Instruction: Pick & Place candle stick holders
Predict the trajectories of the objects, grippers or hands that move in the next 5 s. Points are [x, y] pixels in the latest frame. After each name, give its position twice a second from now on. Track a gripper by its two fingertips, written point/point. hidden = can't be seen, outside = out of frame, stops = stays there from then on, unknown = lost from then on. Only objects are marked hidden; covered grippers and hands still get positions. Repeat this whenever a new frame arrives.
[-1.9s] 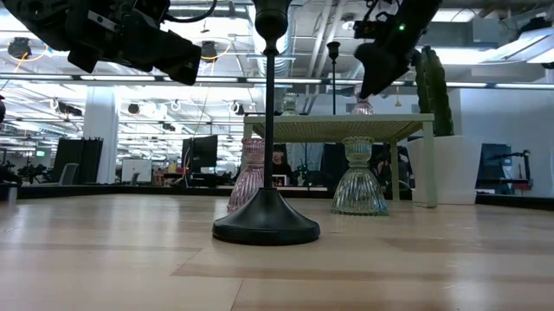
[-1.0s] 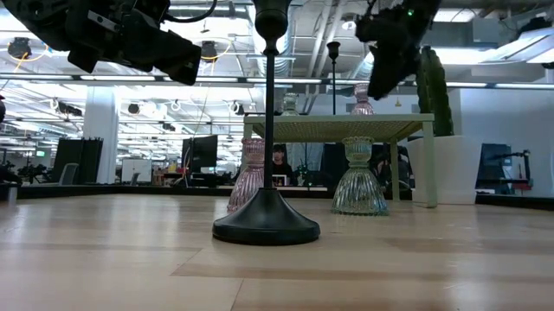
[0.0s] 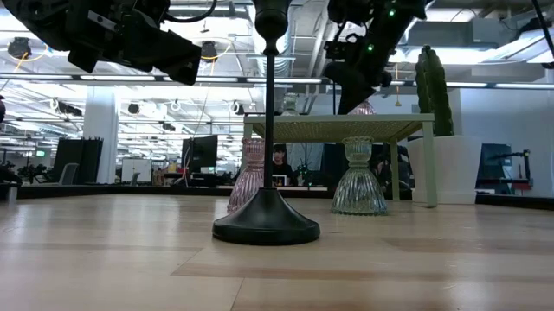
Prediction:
pink glass candle holder: [363, 105] [366, 106] [373, 108] stops
robot's right gripper: [340, 115]/[340, 115] [350, 118]/[350, 118] [357, 121]/[357, 121] [357, 120]/[357, 120] [355, 58]/[355, 58] [402, 58]/[402, 58] [421, 71]/[421, 71] [420, 135]/[420, 135] [407, 166]/[407, 166] [379, 173]/[382, 178] [356, 157]/[366, 166]

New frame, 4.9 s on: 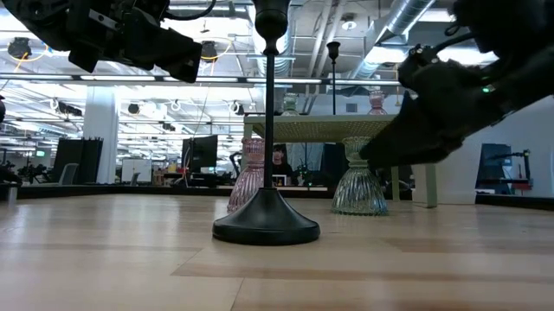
pale green glass candle holder: [359, 176] [359, 176] [359, 176] [358, 175] [351, 161] [341, 139] [329, 121] [314, 110] [299, 100] stops
robot's right gripper: [360, 156]/[368, 165] [352, 161]/[361, 170] [347, 153]/[356, 164] [349, 155]/[354, 161] [344, 148]/[348, 153] [329, 127]/[333, 134] [324, 76]/[328, 83] [298, 56]/[302, 63] [286, 79]/[291, 84] [291, 87]/[297, 91] [290, 86]/[297, 91]

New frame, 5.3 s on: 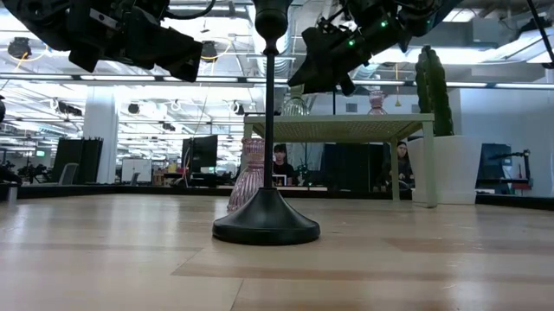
robot's left gripper: [204, 51]/[196, 47] [204, 51]/[196, 48] [204, 51]/[196, 48] [203, 55]/[195, 51] [185, 94]/[172, 89] [189, 120]/[188, 120] [226, 153]/[225, 153] [246, 159]/[240, 159] [274, 140]/[253, 137] [278, 146]/[263, 139] [289, 158]/[275, 152]
robot's right gripper: [289, 84]/[298, 91] [310, 64]/[317, 71] [372, 75]/[372, 84] [396, 72]/[396, 73] [398, 33]/[398, 33] [383, 45]/[383, 45] [372, 39]/[372, 39] [373, 38]/[373, 38] stops

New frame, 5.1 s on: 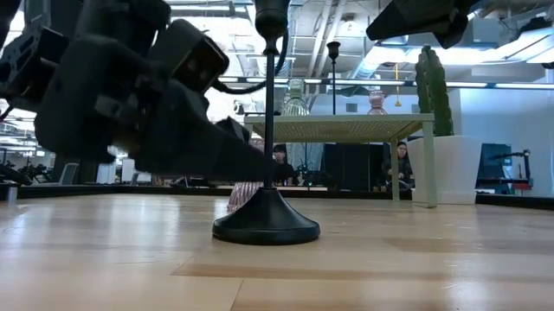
black metal candlestick: [268, 119] [270, 119] [272, 118] [276, 116] [279, 113] [284, 84] [289, 37] [287, 28] [284, 28] [287, 30] [288, 31]
robot's left gripper: [291, 172]/[277, 169] [292, 176]/[283, 174] [290, 174]/[288, 174] [293, 173]/[291, 172] [294, 171]/[292, 170] [300, 122]/[299, 122] [302, 72]/[302, 71] [299, 80]/[298, 79] [300, 76]/[300, 75] stops
robot's right gripper: [370, 35]/[370, 35] [371, 35]/[371, 35] [371, 35]/[371, 35] [371, 35]/[371, 35] [365, 32]/[365, 32] [364, 23]/[364, 23] [320, 28]/[320, 28] [305, 14]/[309, 21] [288, 14]/[299, 37] [304, 31]/[306, 52] [295, 34]/[300, 59]

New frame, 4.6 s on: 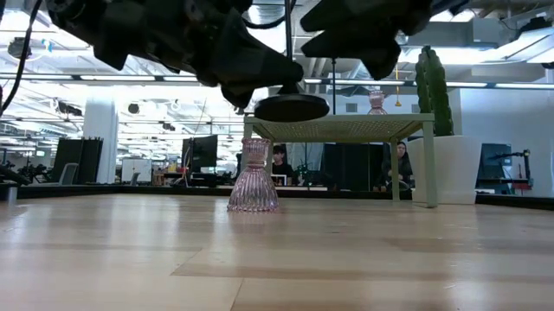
black metal candlestick: [288, 31] [288, 31] [290, 32] [292, 33] [318, 49] [335, 52] [327, 74] [332, 56] [339, 70] [341, 78] [340, 81]
robot's left gripper: [301, 75]/[301, 74] [301, 75]/[301, 74] [301, 76]/[301, 75] [302, 78]/[301, 75] [295, 59]/[292, 52] [245, 52]/[238, 42] stops
robot's right gripper: [307, 28]/[307, 50] [292, 25]/[298, 55] [274, 17]/[281, 39] [281, 29]/[281, 30] [296, 52]/[296, 52] [326, 43]/[326, 43] [318, 68]/[319, 68] [324, 50]/[324, 50] [333, 73]/[333, 73] [335, 79]/[335, 79] [331, 81]/[334, 82]

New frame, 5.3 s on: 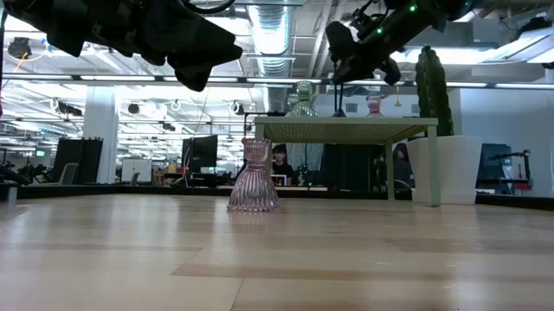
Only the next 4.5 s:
pink glass candle holder: [375, 112] [375, 112] [375, 112] [380, 109] [387, 104] stops
robot's left gripper: [243, 55]/[236, 45] [243, 55]/[236, 45] [243, 55]/[236, 46] [242, 57]/[235, 47] [242, 57]/[235, 47] [242, 57]/[235, 47] [217, 55]/[215, 55] [210, 43]/[209, 43] [223, 66]/[223, 66] [232, 75]/[232, 75]
robot's right gripper: [332, 82]/[333, 82] [335, 93]/[343, 95] [334, 102]/[346, 110] [344, 102]/[352, 114] [360, 64]/[362, 67] [376, 36]/[376, 36] [424, 31]/[424, 31] [456, 8]/[456, 8] [463, 22]/[463, 22] [469, 45]/[469, 45]

